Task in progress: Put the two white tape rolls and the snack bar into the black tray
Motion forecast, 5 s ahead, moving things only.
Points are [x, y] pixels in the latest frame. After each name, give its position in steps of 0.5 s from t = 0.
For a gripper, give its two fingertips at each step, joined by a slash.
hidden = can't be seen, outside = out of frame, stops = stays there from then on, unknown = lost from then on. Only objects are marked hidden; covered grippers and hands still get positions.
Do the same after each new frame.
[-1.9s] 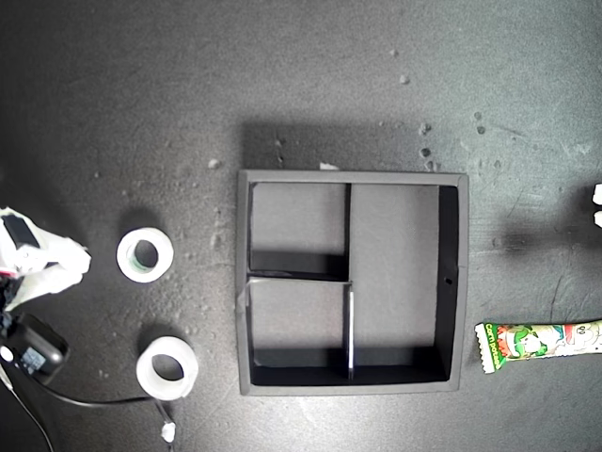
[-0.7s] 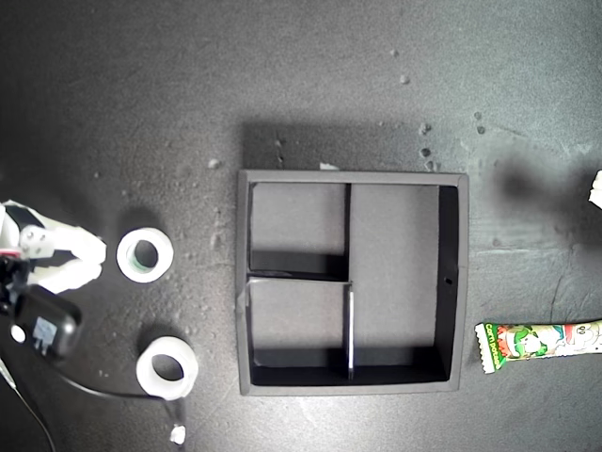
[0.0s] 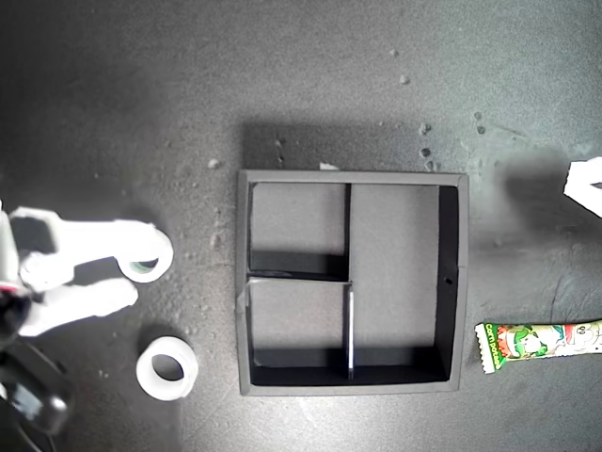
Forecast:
small white tape roll: [145, 255] [145, 255] [141, 254] [119, 250] [129, 254] [204, 292] [279, 330] [291, 332] hidden [274, 336] [274, 336]
green and yellow snack bar: [572, 339] [572, 339] [572, 339] [572, 339] [572, 339] [572, 339] [572, 339] [572, 339] [570, 352] [565, 314] [578, 258]
robot's left gripper: [136, 285]/[148, 257] [126, 301]/[138, 276] [120, 295]/[131, 269] [120, 273]/[124, 262] [117, 269]/[119, 266] [200, 289]/[202, 286] [254, 351]/[256, 349] [267, 349]/[270, 346] [268, 361]/[283, 347] [252, 358]/[269, 341] [173, 378]/[188, 355]
robot's right gripper: [557, 187]/[557, 186] [558, 194]/[558, 194] [558, 192]/[558, 189] [549, 201]/[552, 174] outside [568, 352]/[560, 312] [574, 385]/[562, 338] [578, 374]/[563, 332] [582, 368]/[580, 365] [550, 333]/[549, 330] [592, 247]/[592, 244]

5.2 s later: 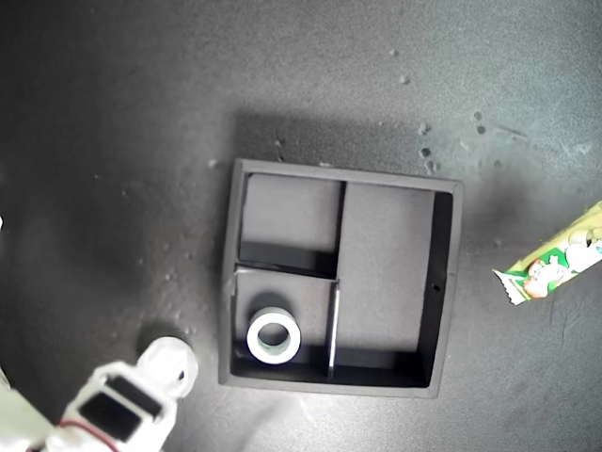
small white tape roll: [274, 336] [274, 336] [274, 336] [274, 336] [274, 336] [278, 337] [288, 342] [299, 347] [306, 350] stops
large white tape roll: [167, 368] [167, 368] [169, 367] [170, 366] [163, 371] [214, 312] [252, 279] [290, 246] [313, 226] stops
green and yellow snack bar: [589, 241] [541, 253] [500, 268] [480, 287] [430, 283] [400, 269] [405, 268] [411, 267] stops
black divided tray: [340, 279] [340, 279] [340, 279] [340, 279] [341, 279] [343, 279] [350, 282] [358, 285] stops
robot's left gripper: [146, 395]/[160, 370] [133, 437]/[145, 413] [151, 415]/[161, 392] [158, 390]/[163, 379] [137, 401]/[138, 399] [219, 318]/[221, 315] [280, 284]/[281, 282] [275, 250]/[279, 243] [246, 242]/[253, 229] [85, 226]/[86, 224] [80, 235]/[80, 234]
robot's right gripper: outside [529, 261]/[528, 259] [492, 290]/[490, 289] [471, 318]/[470, 317] [421, 308]/[419, 308] [428, 297]/[404, 284] [437, 316]/[409, 300] [474, 345]/[469, 341] [537, 304]/[537, 303] outside [598, 217]/[598, 217]

